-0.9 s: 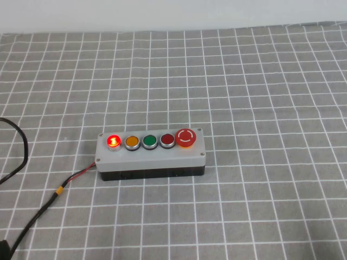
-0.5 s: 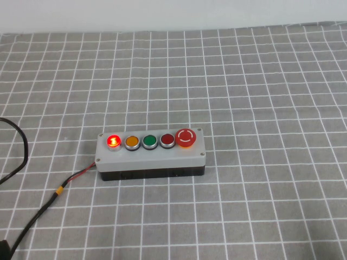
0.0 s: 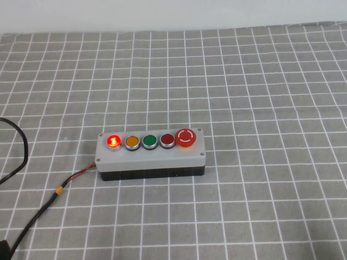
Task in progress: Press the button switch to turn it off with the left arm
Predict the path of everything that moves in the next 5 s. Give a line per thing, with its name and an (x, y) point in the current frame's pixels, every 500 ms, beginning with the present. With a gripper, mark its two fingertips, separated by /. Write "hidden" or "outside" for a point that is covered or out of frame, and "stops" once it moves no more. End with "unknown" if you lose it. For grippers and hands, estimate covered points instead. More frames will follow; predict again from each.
black robot gripper: outside outside outside outside outside outside (87, 120)/(89, 121) (98, 126)/(100, 126) (108, 131)/(111, 131) (108, 128)/(111, 128) (65, 92)/(68, 92)

